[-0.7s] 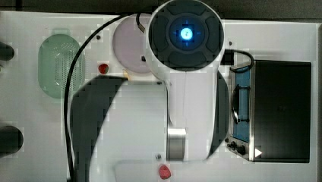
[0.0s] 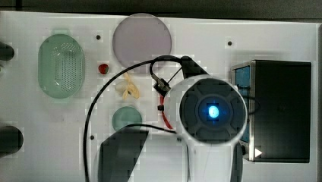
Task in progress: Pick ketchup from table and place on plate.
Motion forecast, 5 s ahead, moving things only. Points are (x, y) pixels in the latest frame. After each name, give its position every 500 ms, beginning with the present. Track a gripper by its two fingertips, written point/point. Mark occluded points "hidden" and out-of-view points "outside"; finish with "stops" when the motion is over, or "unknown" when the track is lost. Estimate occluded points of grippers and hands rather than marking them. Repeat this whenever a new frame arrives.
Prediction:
red ketchup bottle: (167, 107) (167, 107) (167, 107) (167, 107) (170, 102) (172, 98) hidden hidden hidden (150, 41) hidden
gripper: (191, 115)/(166, 92) (185, 113)/(160, 107) (184, 113)/(162, 115) (182, 109)/(162, 112) (179, 115)/(163, 118) (177, 112)/(162, 115) (180, 110)/(161, 113) (175, 80)/(153, 84) (164, 49)/(143, 52) (159, 52)/(143, 54) (159, 49)/(145, 51)

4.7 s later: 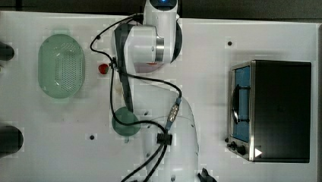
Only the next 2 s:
gripper: (160, 51)/(145, 53) (160, 49)/(143, 50) (161, 44)/(140, 45) (164, 39)/(139, 29) (175, 58)/(144, 30)

